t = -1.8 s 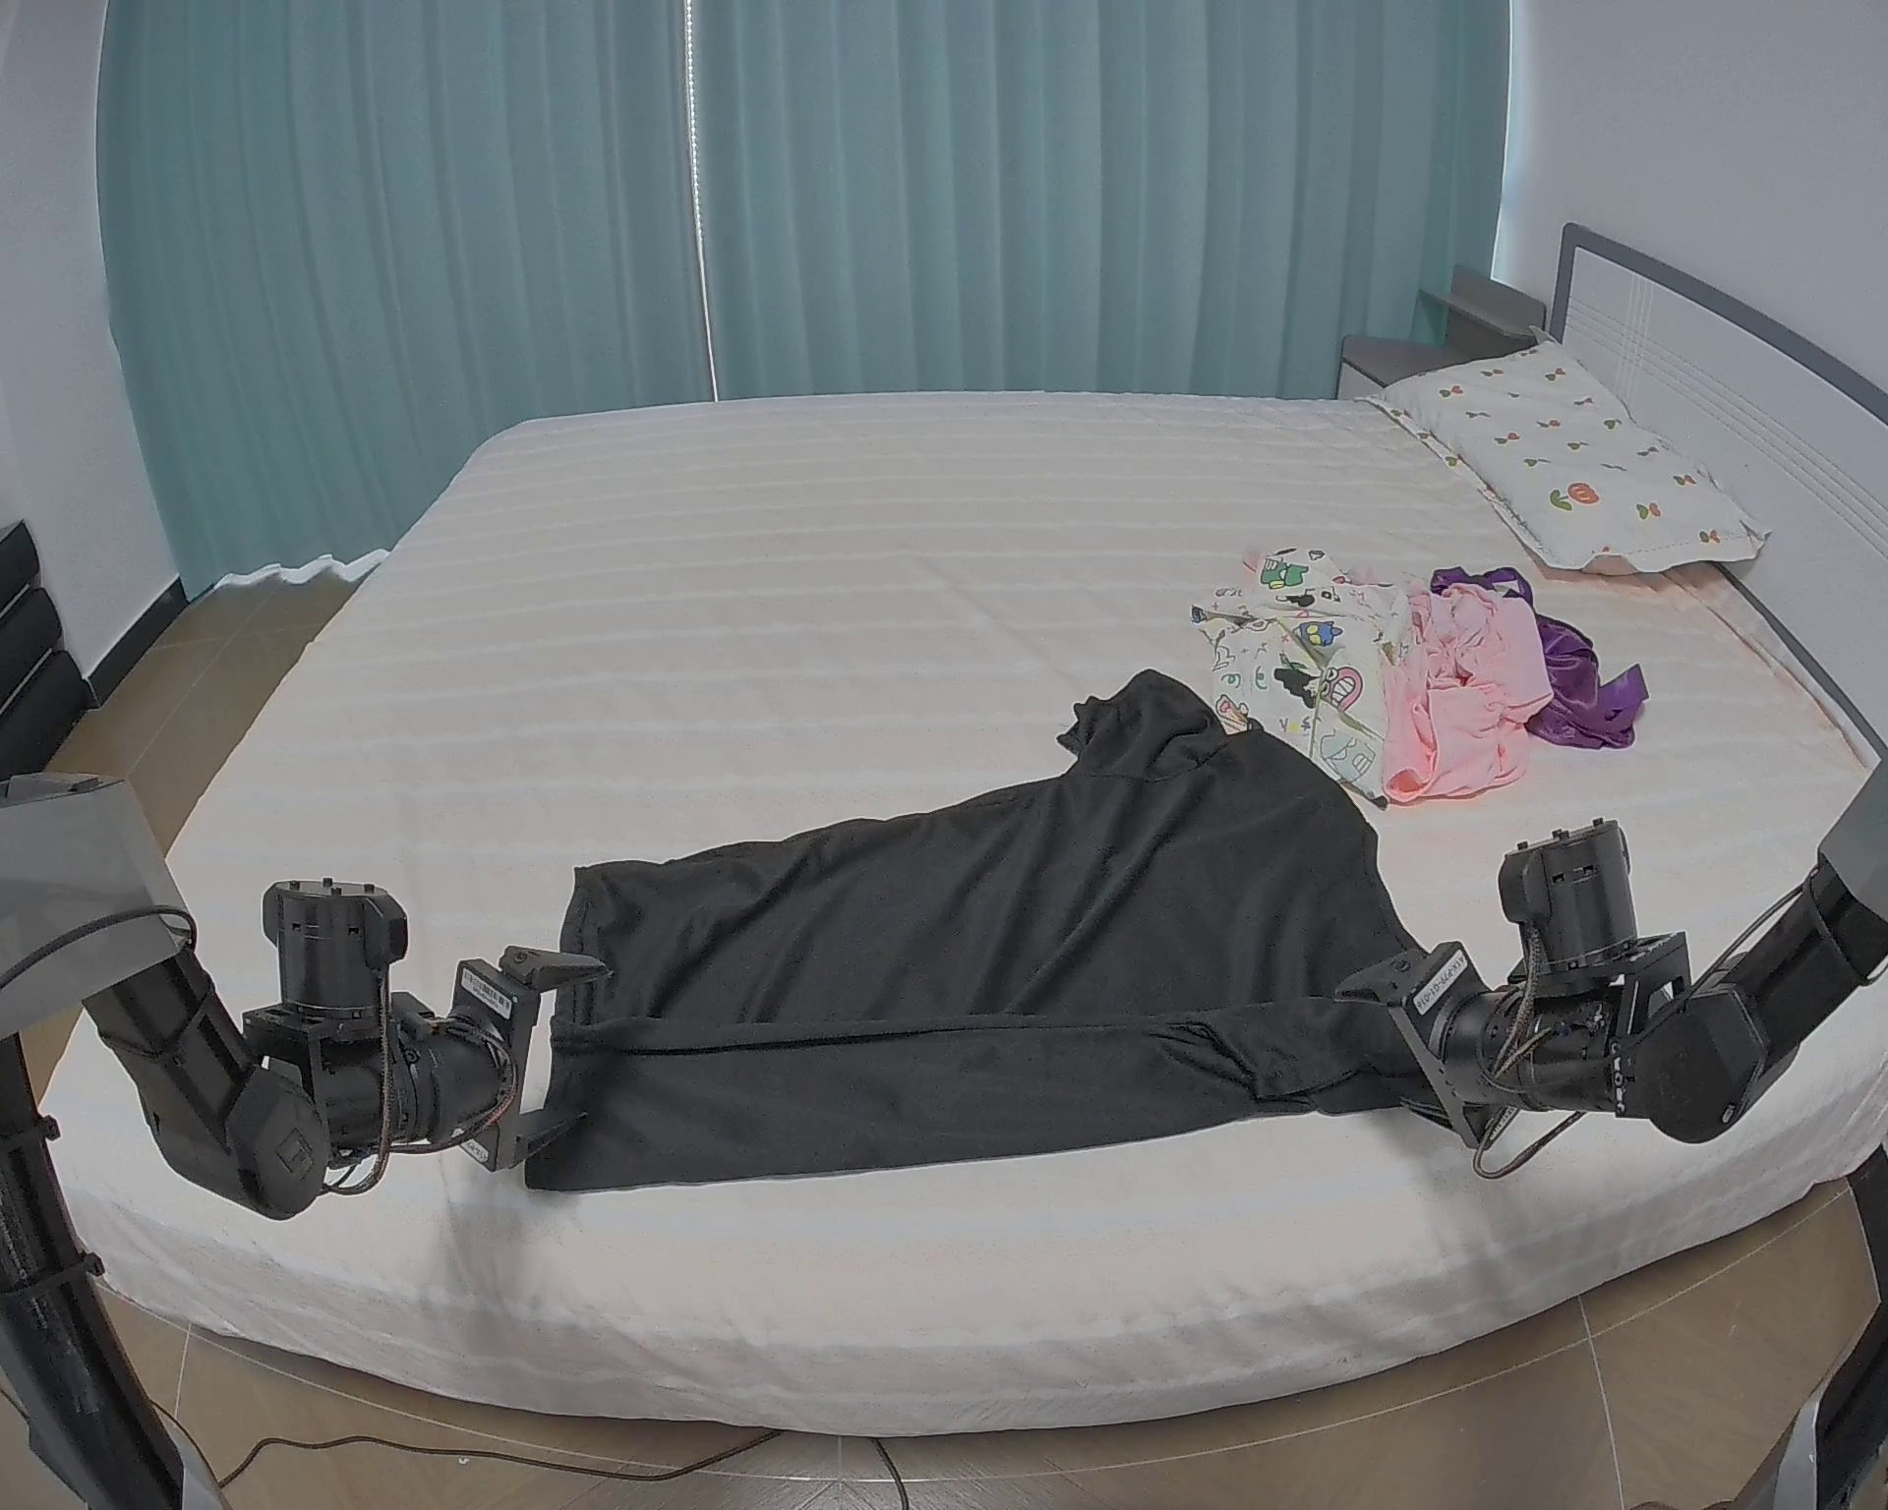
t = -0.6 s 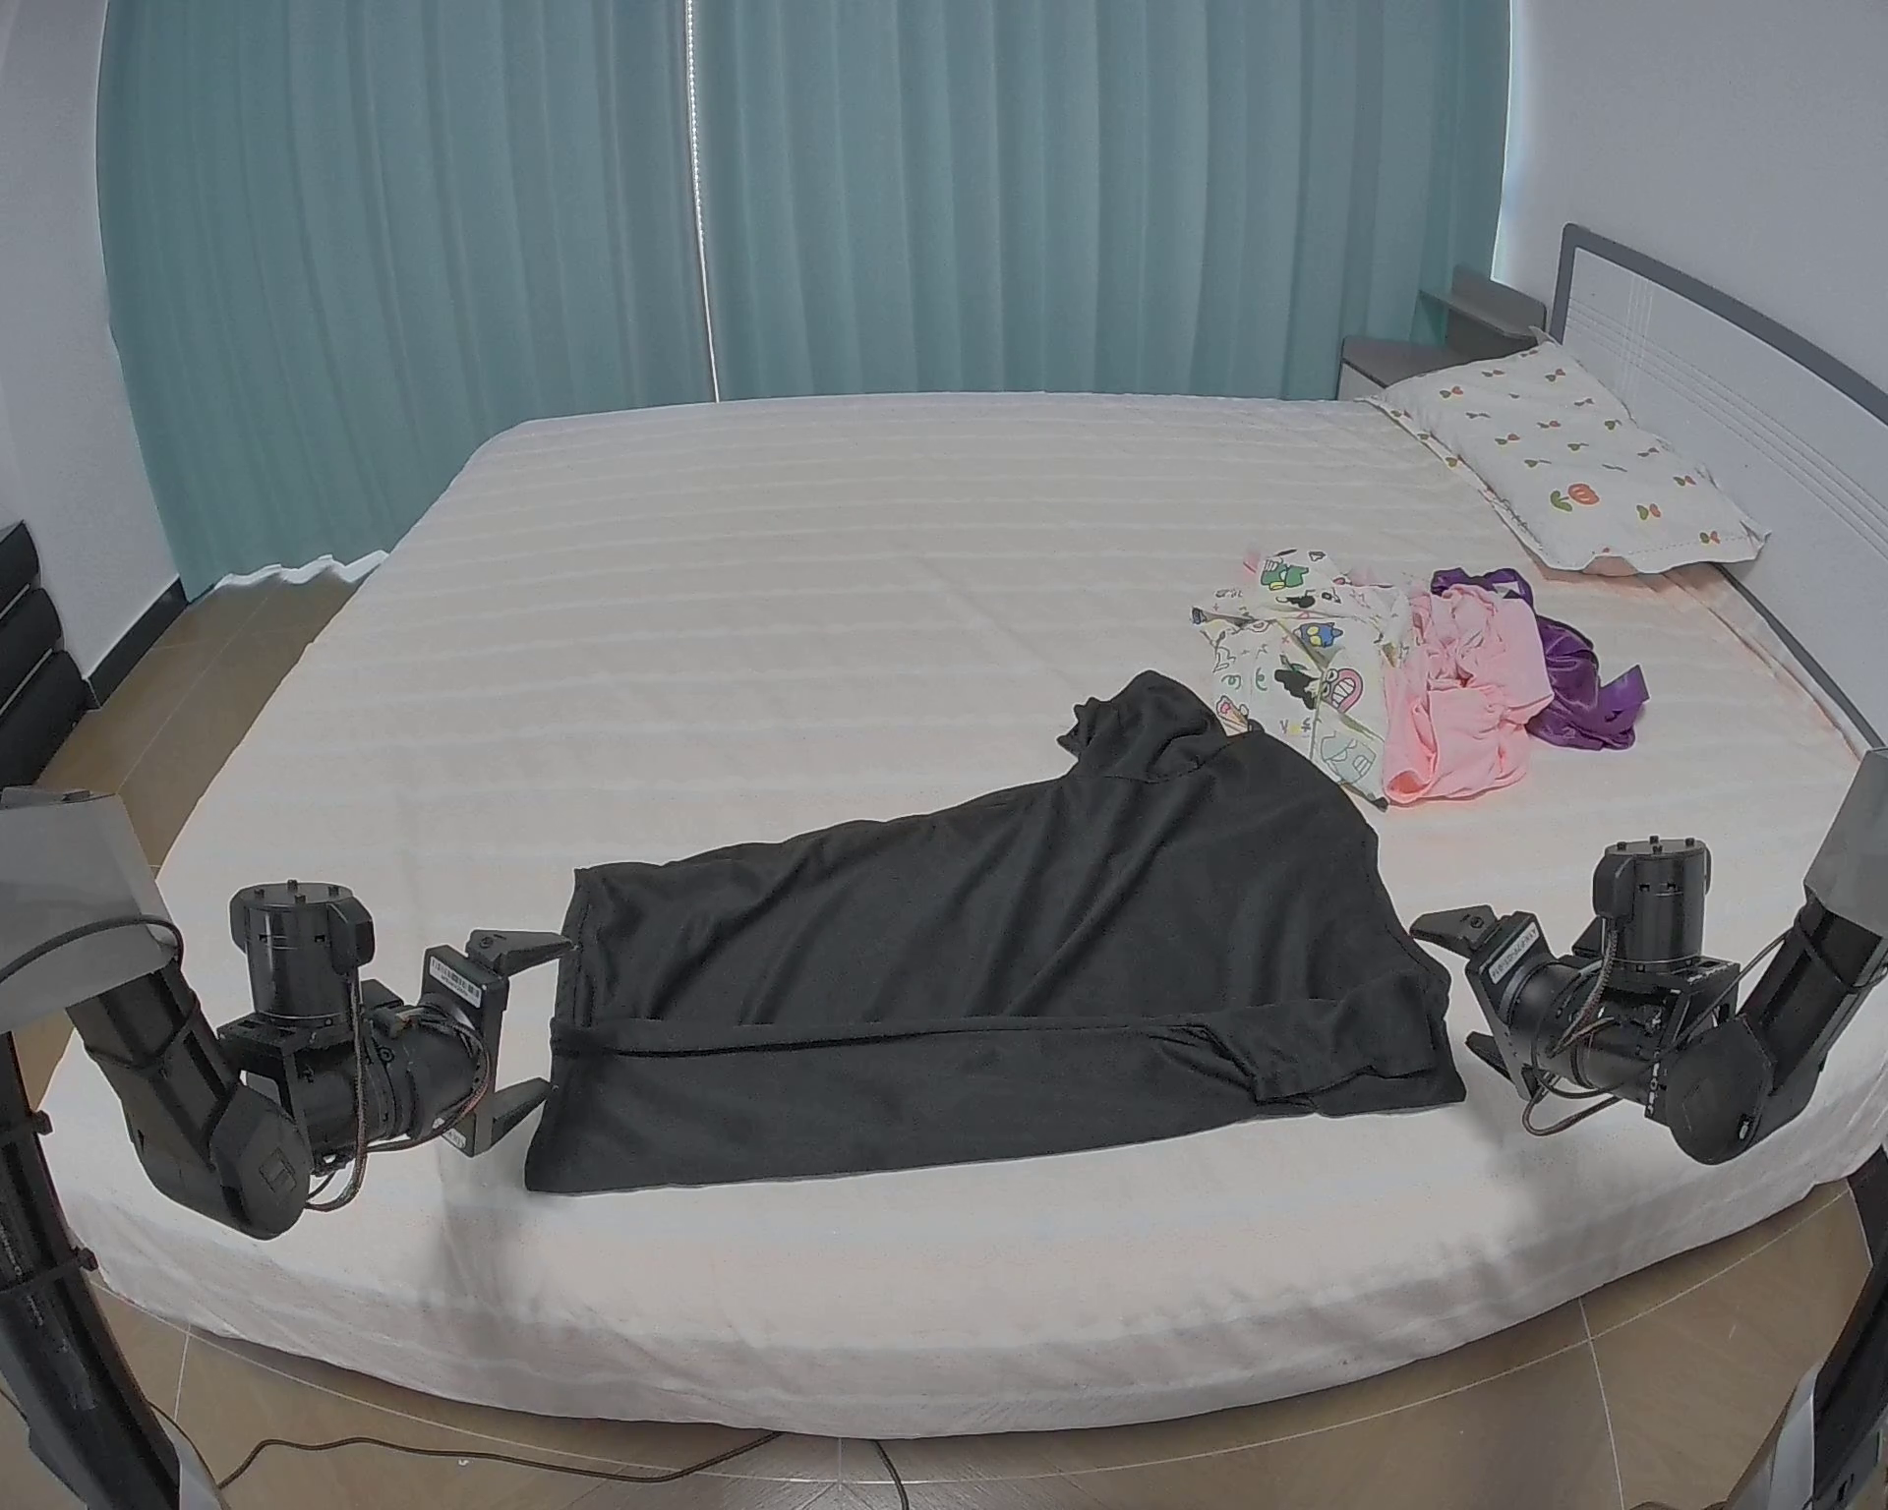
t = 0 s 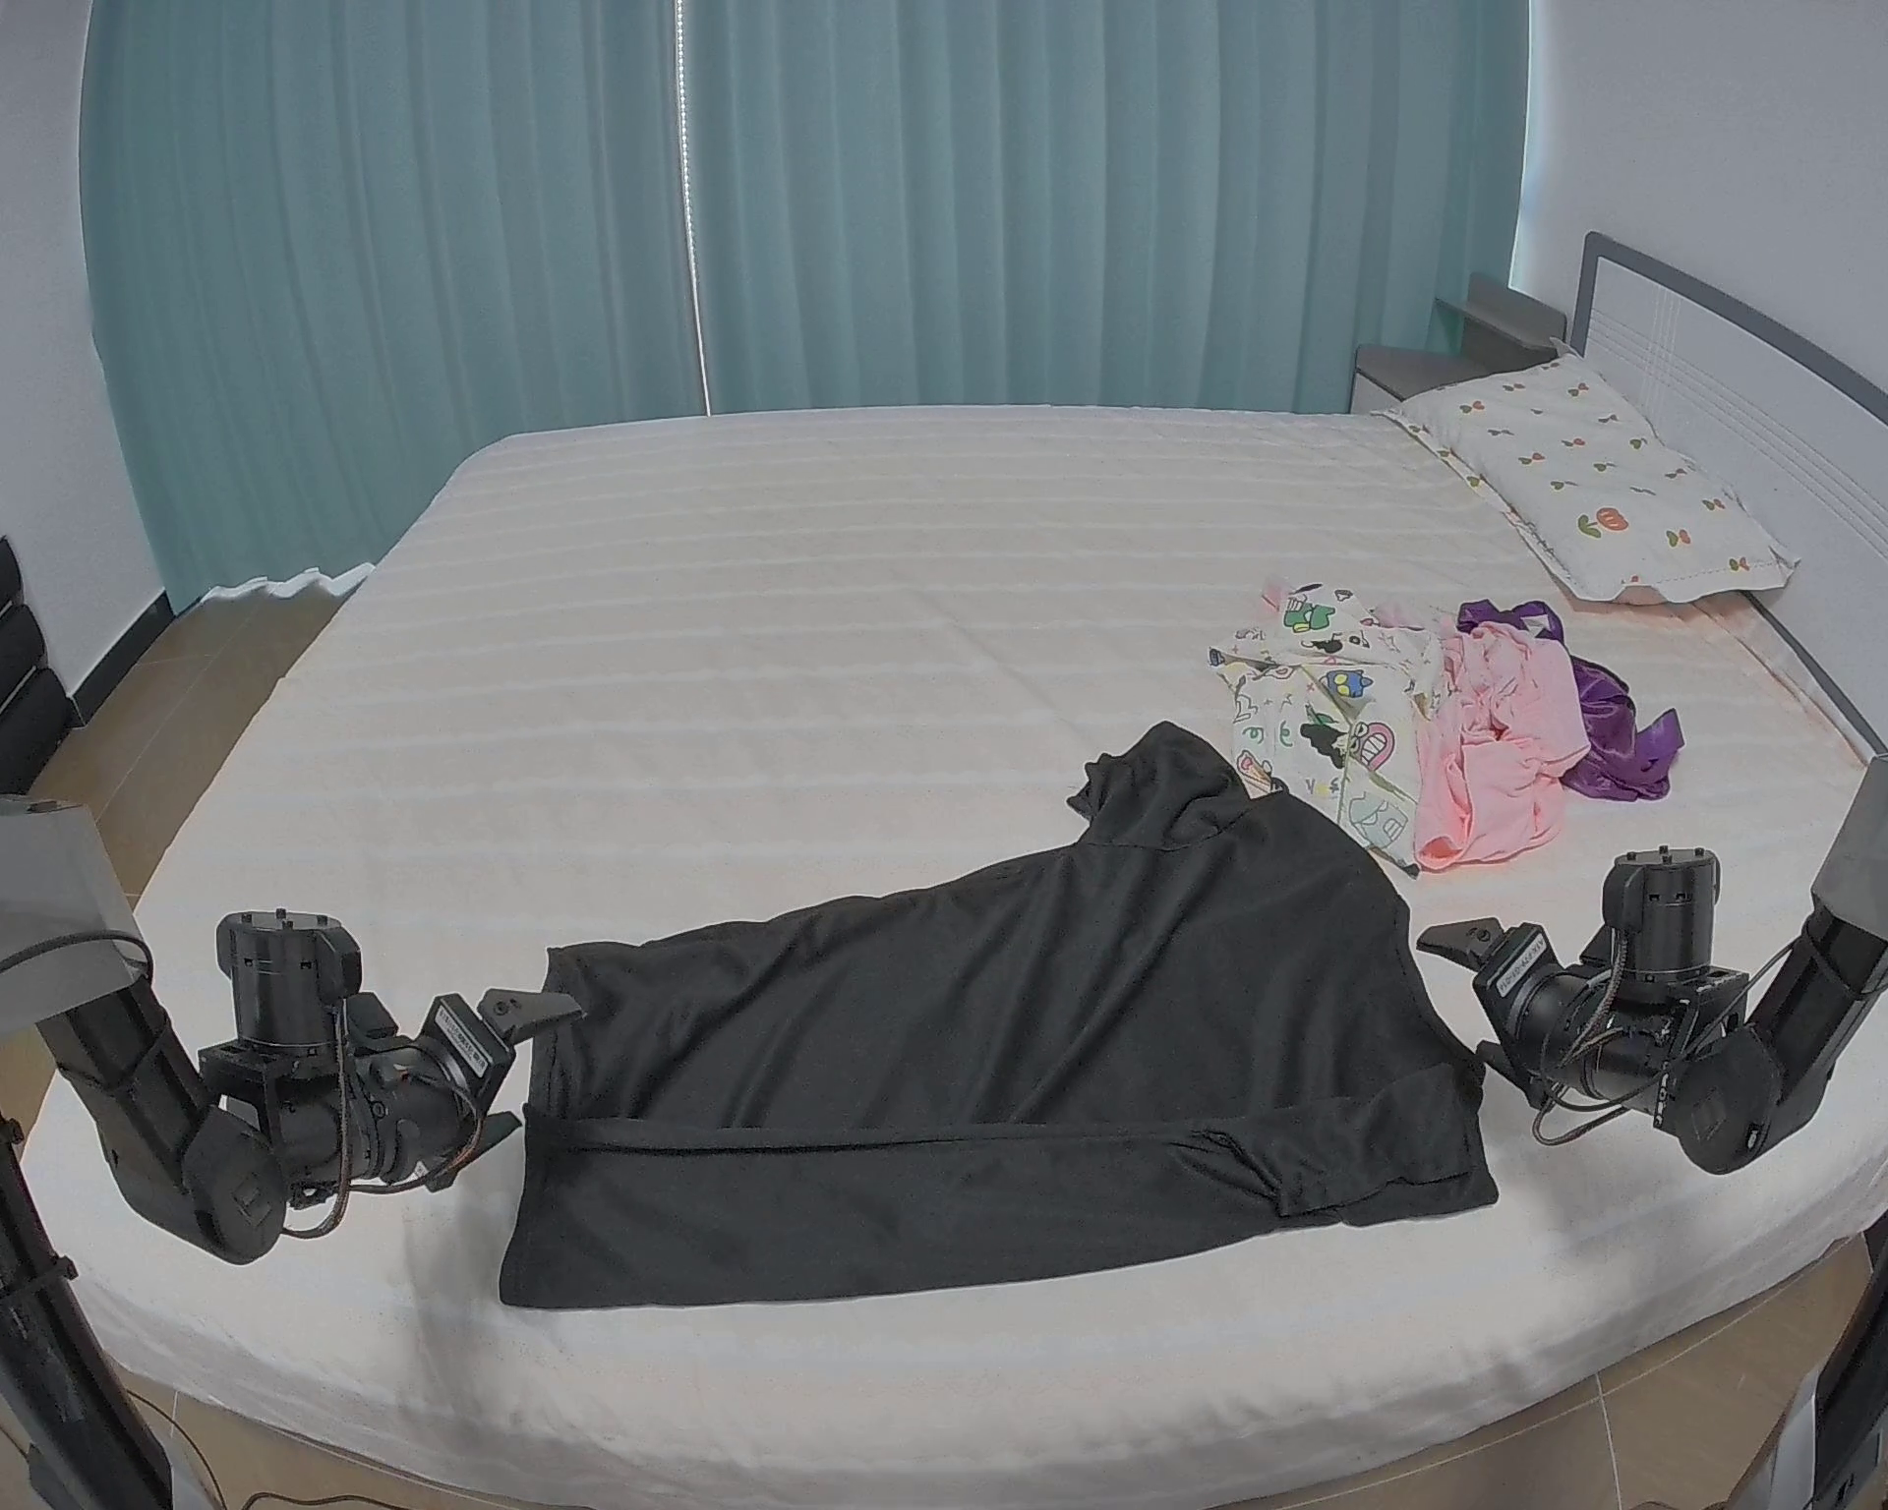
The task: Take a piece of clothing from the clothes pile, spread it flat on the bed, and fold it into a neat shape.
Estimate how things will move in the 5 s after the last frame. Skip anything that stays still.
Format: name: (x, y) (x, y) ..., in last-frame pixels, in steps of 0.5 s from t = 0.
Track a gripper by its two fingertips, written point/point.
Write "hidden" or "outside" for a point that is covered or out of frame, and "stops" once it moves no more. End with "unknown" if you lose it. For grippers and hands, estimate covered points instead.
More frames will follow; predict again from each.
robot's left gripper: (519, 1117)/(578, 1010) (491, 1163)/(576, 1076) (530, 1144)/(591, 1080) (551, 1118)/(556, 1113) (546, 1128)/(551, 1123) (548, 1129)/(553, 1125) (548, 1130)/(553, 1125) (548, 1135)/(552, 1130) (535, 1141)/(539, 1135) (530, 1148)/(534, 1143) (533, 1131)/(537, 1126)
robot's right gripper: (1428, 936)/(1483, 1040) (1426, 940)/(1482, 1044) (1421, 949)/(1478, 1052) (1411, 954)/(1477, 1044) (1375, 993)/(1450, 1027) (1356, 1035)/(1430, 1053) (1406, 1054)/(1410, 1055) (1426, 999)/(1429, 1001) (1431, 980)/(1434, 982) (1422, 957)/(1425, 959) (1415, 961)/(1418, 964)

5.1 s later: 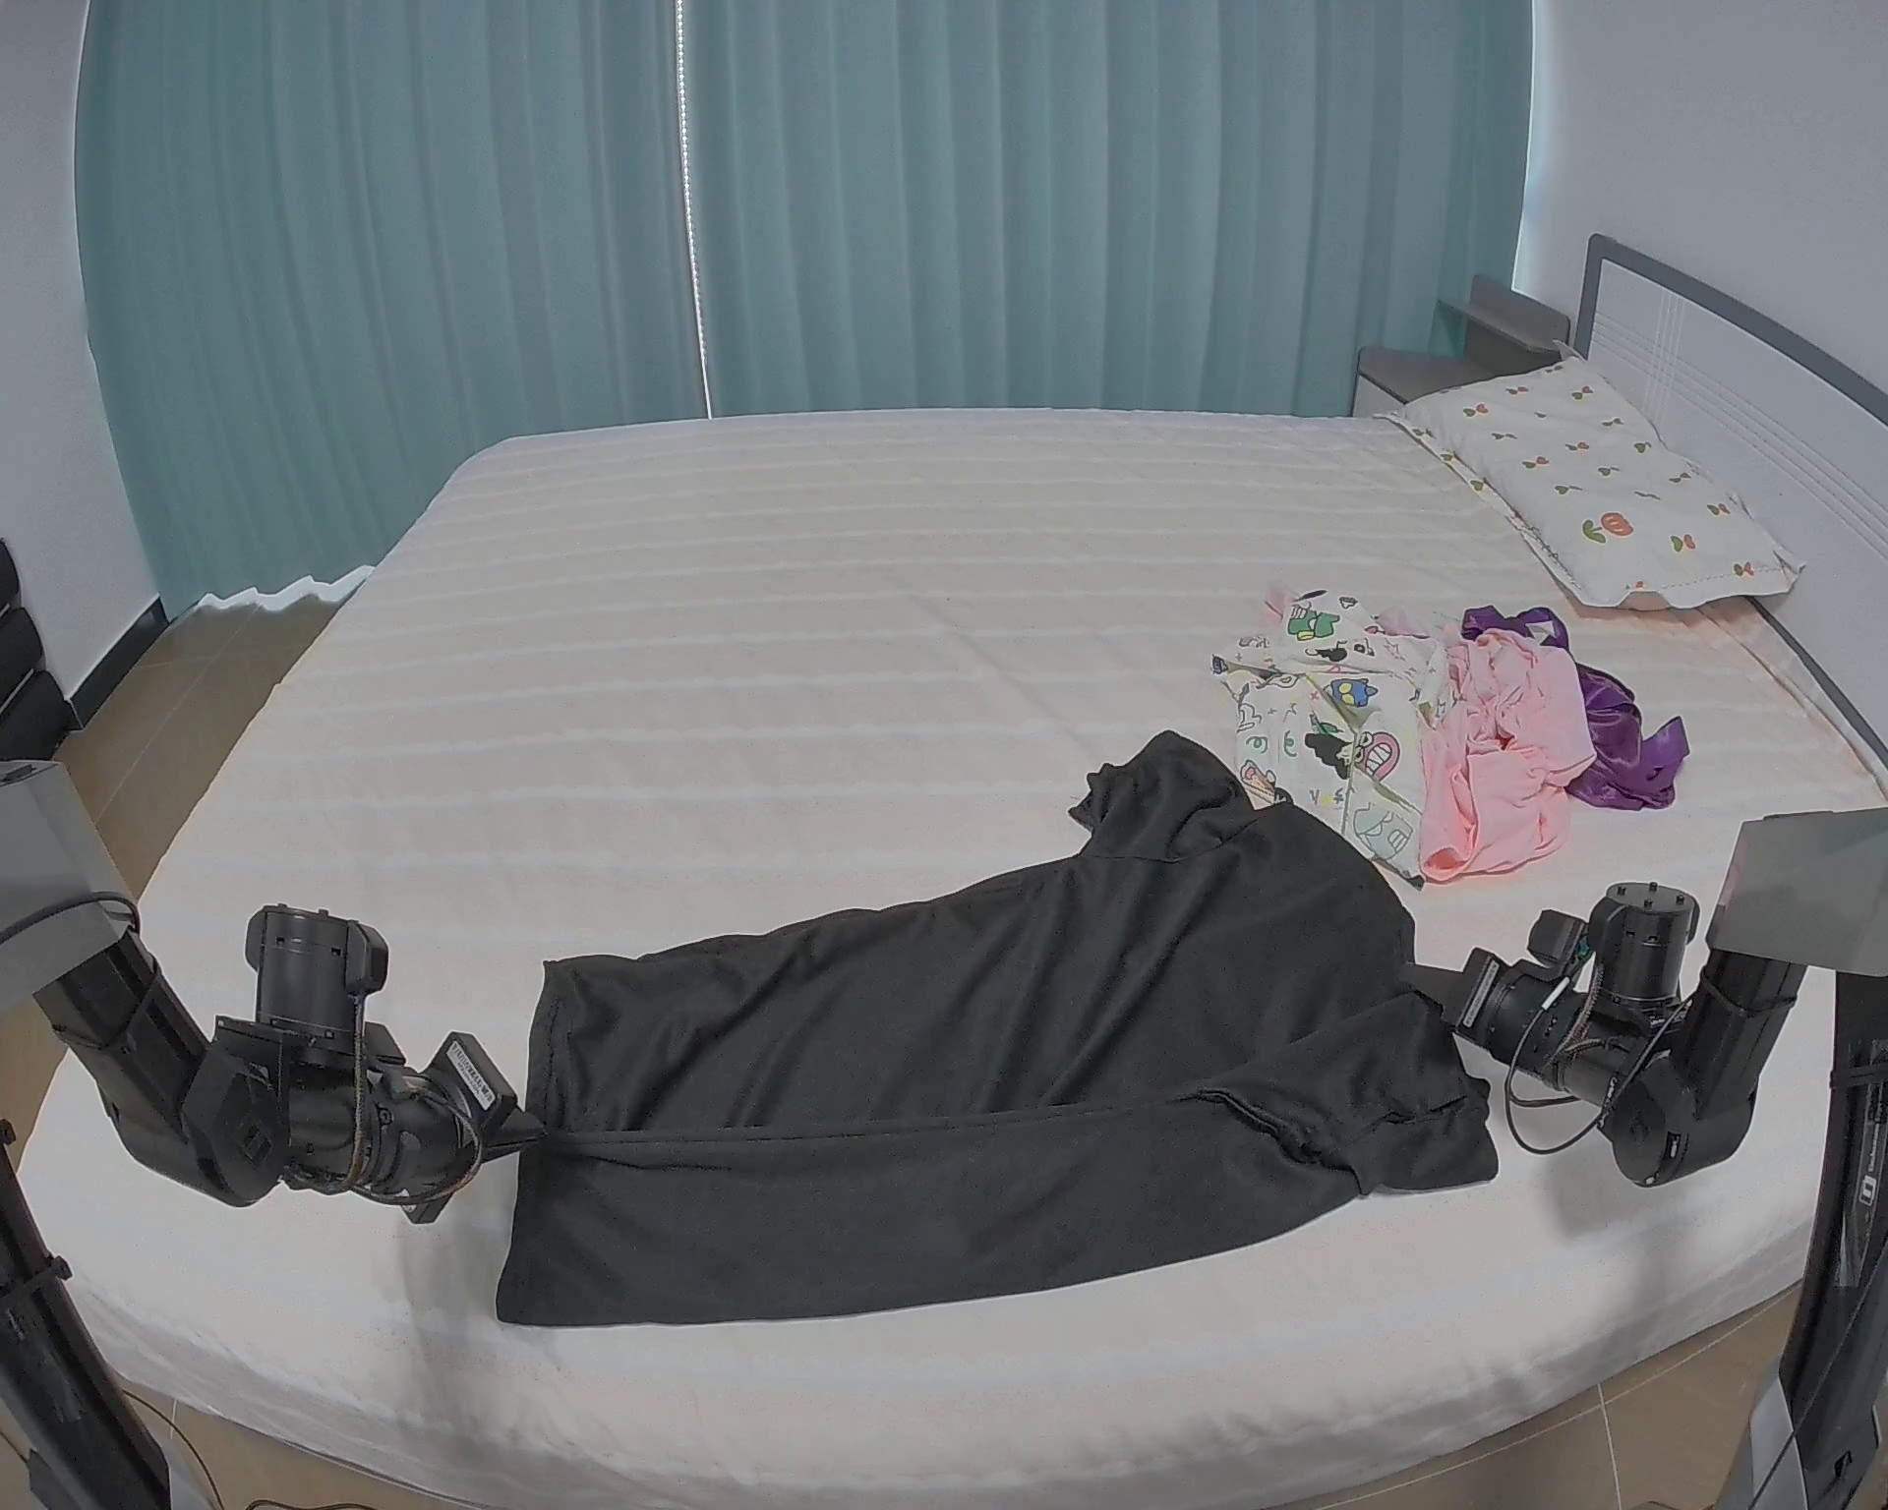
black T-shirt: (1041, 1071) (1041, 1071) (1041, 1071) (1037, 1024) (1033, 977) stops
robot's left gripper: (535, 1133)/(539, 1127) (515, 1177)/(570, 1102) (467, 1236)/(537, 1127) (480, 1317)/(537, 1196) (509, 1288)/(560, 1158) (550, 1235)/(604, 1112) (562, 1200)/(605, 1079) (563, 1154)/(566, 1146) (553, 1133)/(555, 1125) (552, 1140)/(554, 1132) (534, 1149)/(536, 1141)
robot's right gripper: (1412, 964)/(1415, 966) (1381, 973)/(1415, 995) (1445, 952)/(1496, 1023) (1468, 1014)/(1497, 1127) (1458, 1013)/(1487, 1130) (1431, 1020)/(1466, 1134) (1425, 1021)/(1460, 1135) (1405, 999)/(1435, 1116) (1385, 951)/(1414, 1063) (1402, 1005)/(1404, 1012) (1437, 1045)/(1439, 1051)

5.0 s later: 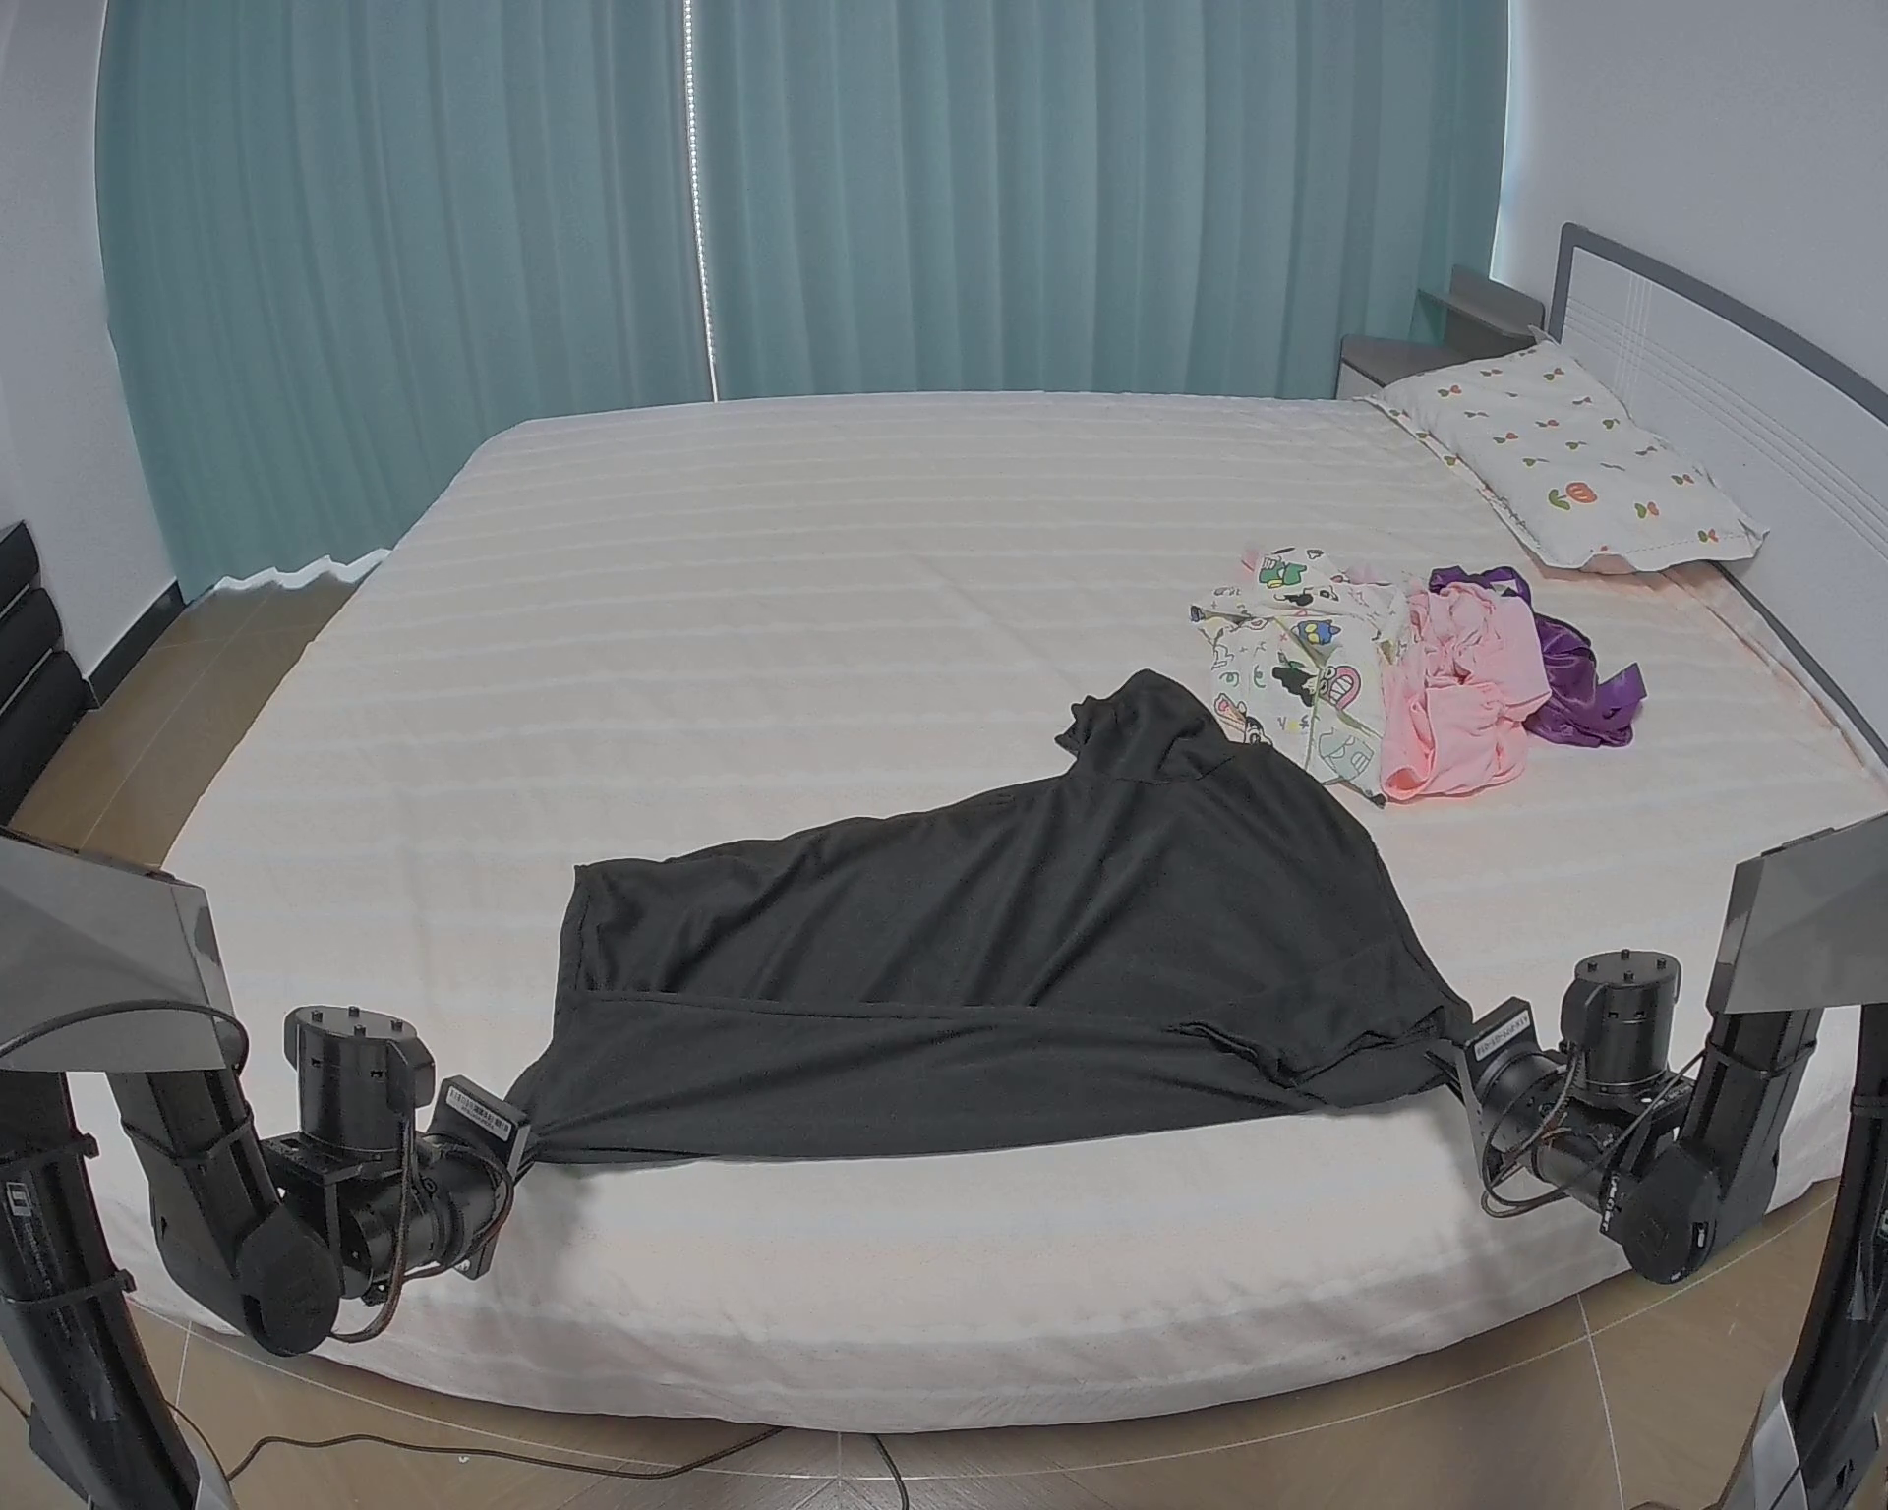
black T-shirt: (1033, 964) (1024, 1006) (1018, 1023) (1015, 1026) (1015, 1026) (1018, 1096) (1021, 1138) stops
robot's left gripper: (534, 1149)/(536, 1141) (494, 1205)/(497, 1198) (483, 1279)/(529, 1211) (418, 1224)/(482, 1118) (426, 1109)/(480, 987) (430, 1127)/(485, 1010) (452, 1211)/(531, 1132) (472, 1191)/(551, 1115) (491, 1193)/(570, 1122) (526, 1188)/(531, 1184) (505, 1202)/(510, 1197)
robot's right gripper: (1437, 1045)/(1439, 1051) (1461, 1100)/(1463, 1106) (1438, 1118)/(1461, 1165) (1491, 1043)/(1546, 1140) (1538, 976)/(1585, 1078) (1511, 999)/(1557, 1098) (1470, 1040)/(1525, 1130) (1398, 1065)/(1473, 1111) (1371, 1085)/(1445, 1125) (1367, 1095)/(1441, 1134) (1352, 1102)/(1426, 1127)

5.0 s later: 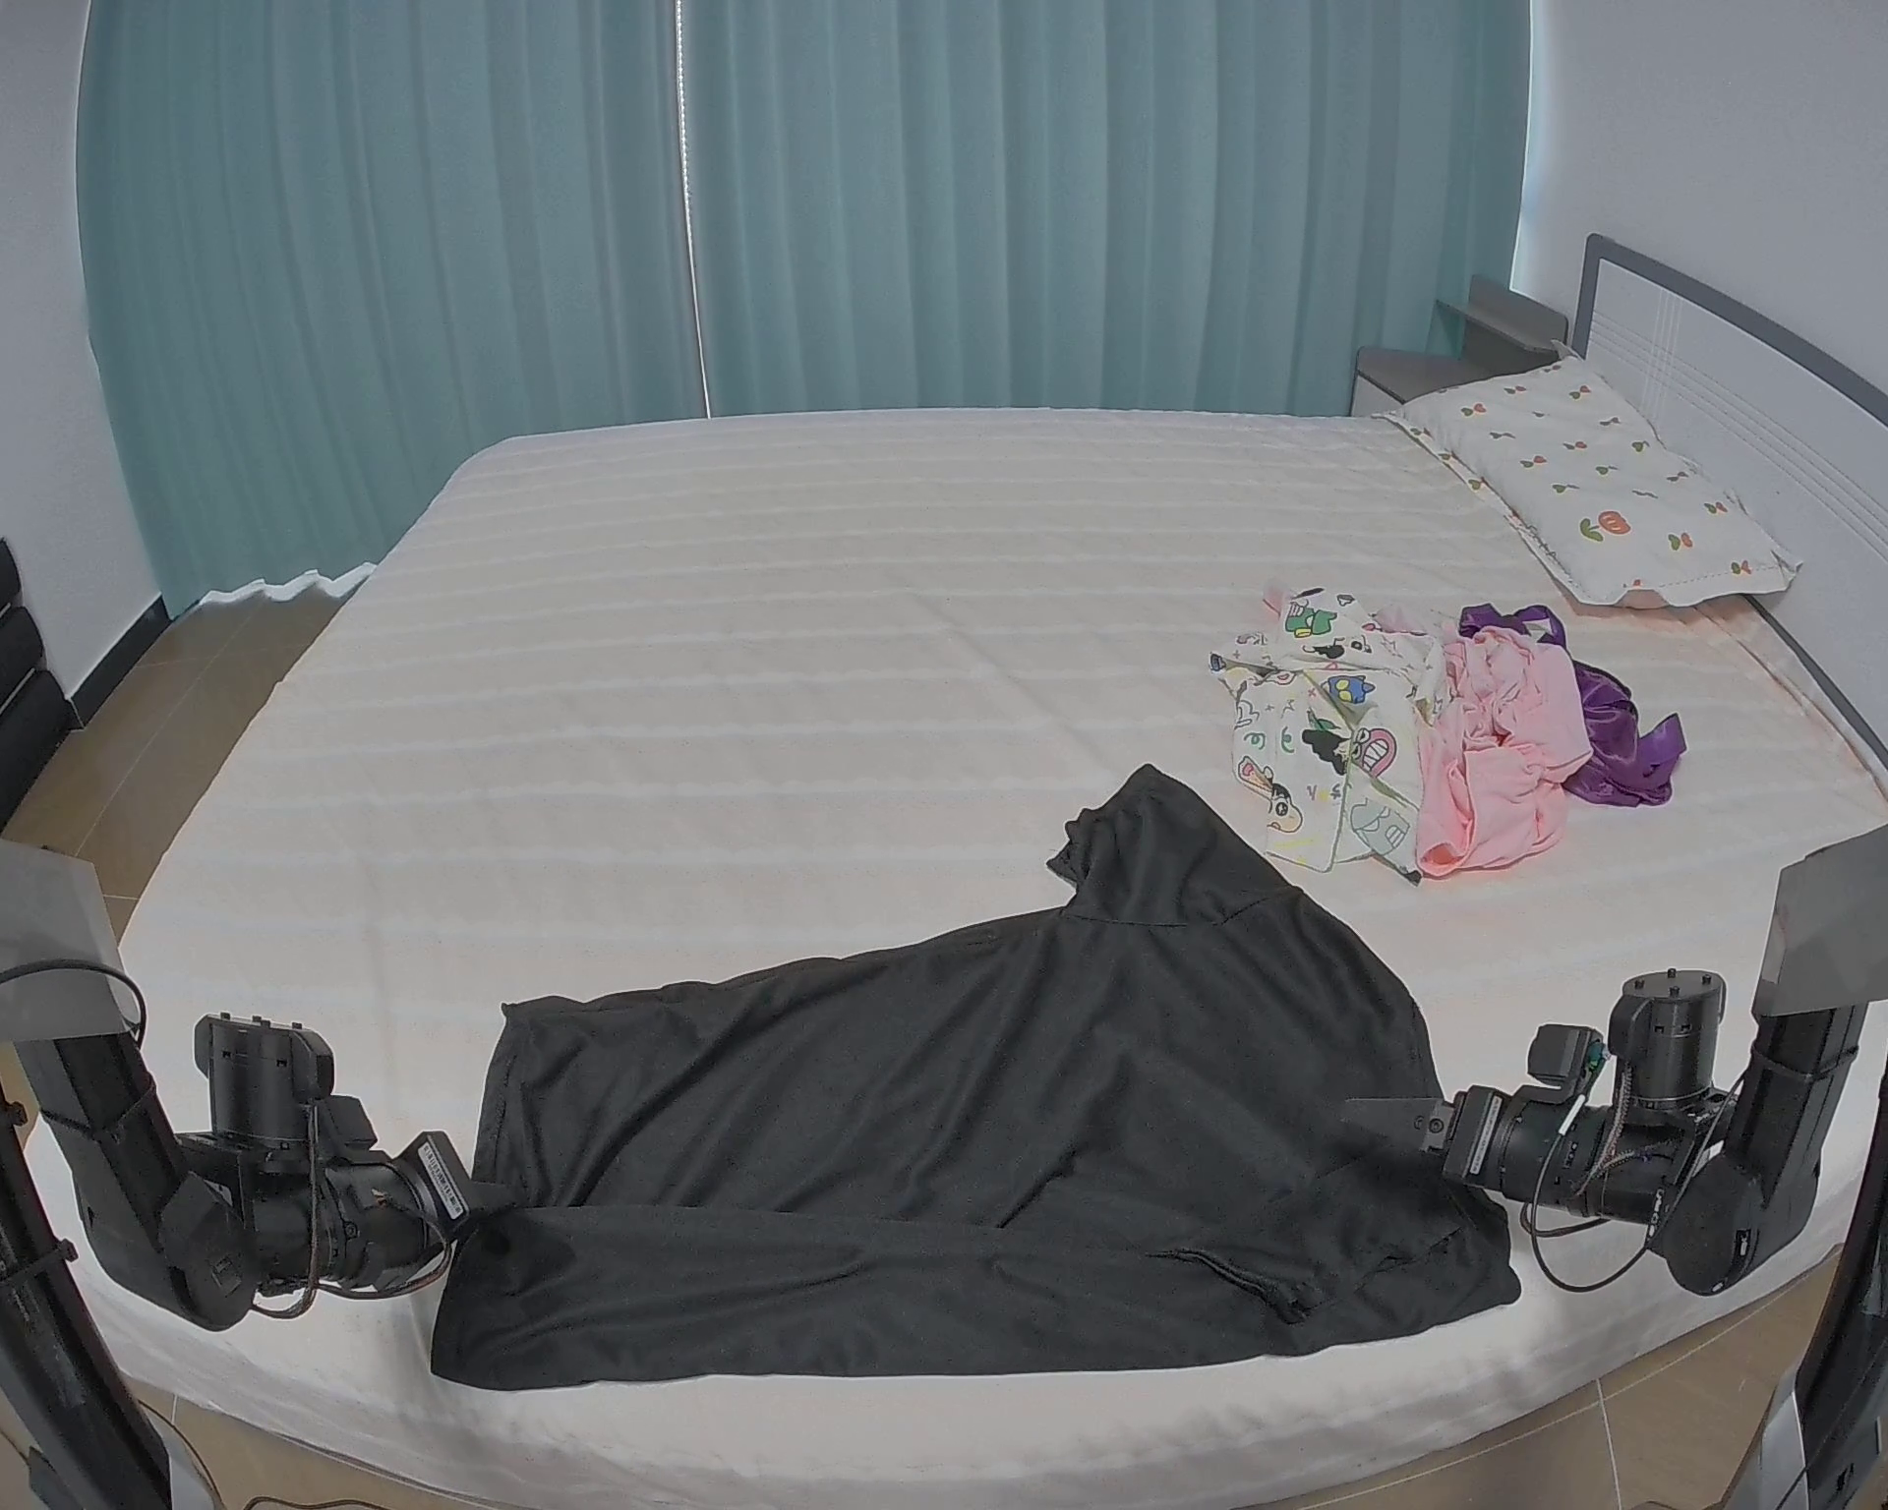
robot's left gripper: (505, 1202)/(510, 1197) (506, 1203)/(511, 1198) (506, 1199)/(512, 1195) (505, 1202)/(510, 1197) (494, 1200)/(499, 1196) (498, 1225)/(503, 1221) (453, 1229)/(458, 1225) (450, 1215)/(455, 1211) (448, 1213)/(454, 1209) (443, 1207)/(447, 1203) (406, 1238)/(411, 1233)
robot's right gripper: (1352, 1102)/(1426, 1127) (1350, 1110)/(1423, 1133) (1361, 1131)/(1395, 1137) (1401, 1115)/(1405, 1117) (1401, 1063)/(1404, 1065) (1394, 1086)/(1398, 1087) (1367, 1071)/(1431, 1094) (1352, 1048)/(1420, 1072) (1318, 1088)/(1376, 1104) (1384, 1106)/(1388, 1108) (1445, 1110)/(1449, 1111)

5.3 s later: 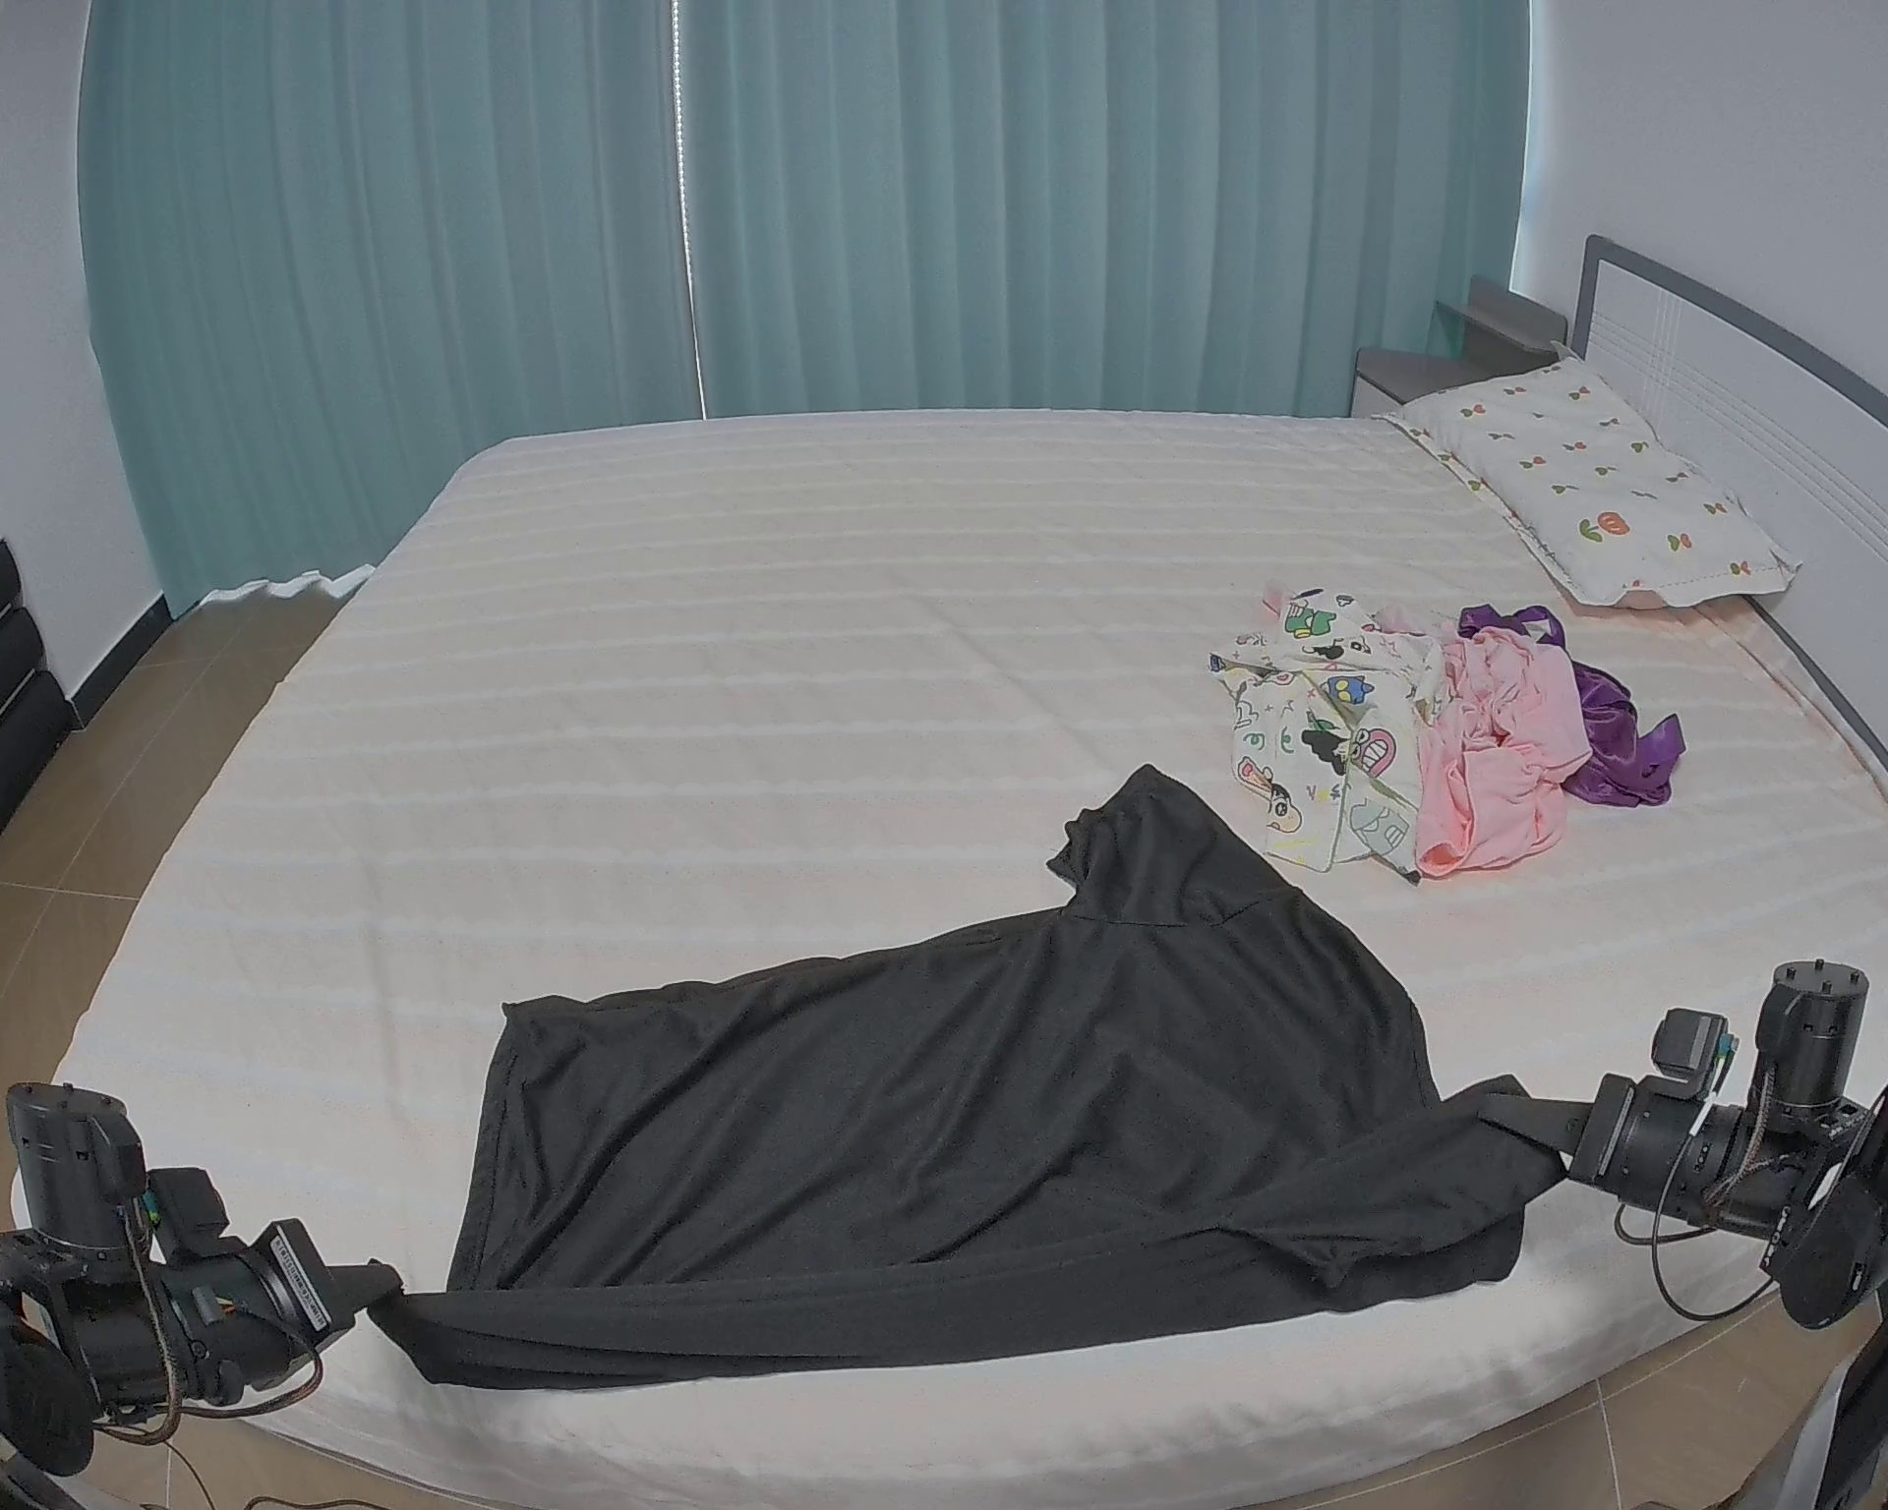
robot's left gripper: (391, 1281)/(396, 1277) (385, 1310)/(391, 1306) (400, 1253)/(407, 1250) (430, 1239)/(436, 1234) (451, 1242)/(457, 1237) (452, 1261)/(482, 1240) (418, 1260)/(503, 1183) (363, 1182)/(440, 1095) (334, 1060)/(407, 965) stops
robot's right gripper: (1490, 1097)/(1494, 1099) (1507, 1163)/(1510, 1164) (1481, 1127)/(1485, 1128) (1432, 1096)/(1437, 1097) (1417, 1093)/(1421, 1094) (1400, 1102)/(1413, 1106) (1394, 1051)/(1470, 1086) (1451, 930)/(1524, 976) (1395, 834)/(1476, 882) (1343, 817)/(1424, 884) (1339, 834)/(1417, 906)

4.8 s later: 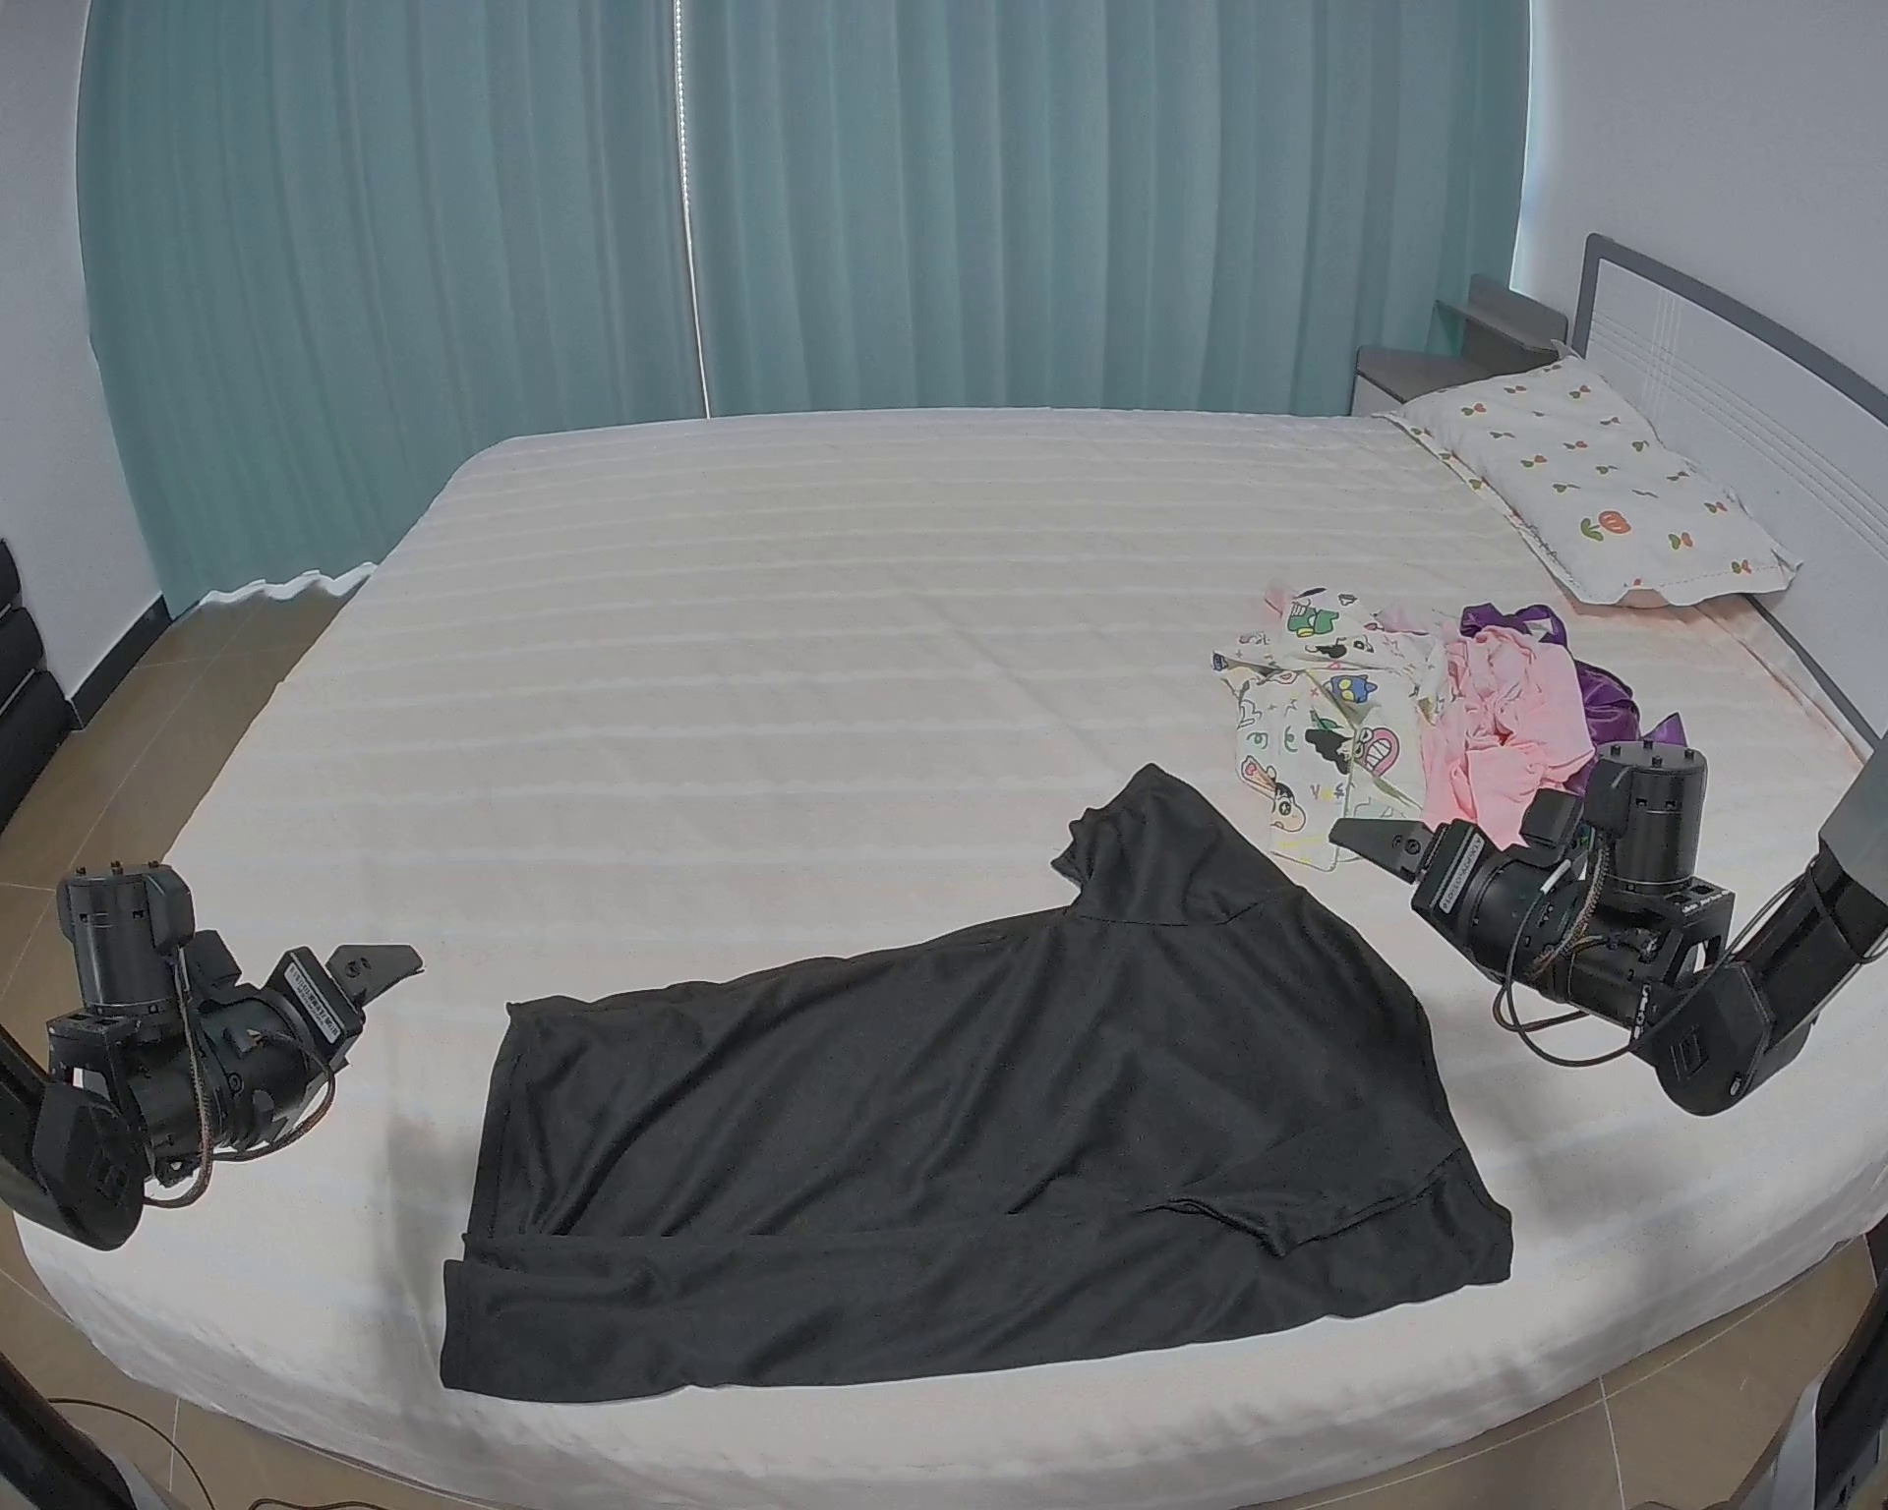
black T-shirt: (1021, 1136) (1047, 1138) (1050, 1212) (1050, 1229) (1050, 1230) (1050, 1230) (1047, 1228) (1040, 1223) stops
robot's left gripper: (342, 1055)/(415, 960) (352, 1064)/(423, 966) (410, 1097)/(481, 998) (462, 1074)/(531, 969) (499, 1120)/(577, 1025) (515, 1132)/(595, 1040) (538, 1086)/(546, 1077) (513, 1044)/(518, 1037) stops
robot's right gripper: (1340, 825)/(1419, 897) (1337, 841)/(1414, 914) (1331, 859)/(1408, 931) (1324, 871)/(1403, 942) (1323, 877)/(1402, 947) (1318, 885)/(1398, 954) (1315, 887)/(1395, 955) (1293, 869)/(1381, 927) (1267, 889)/(1361, 923) (1246, 899)/(1334, 934) (1280, 903)/(1365, 940)

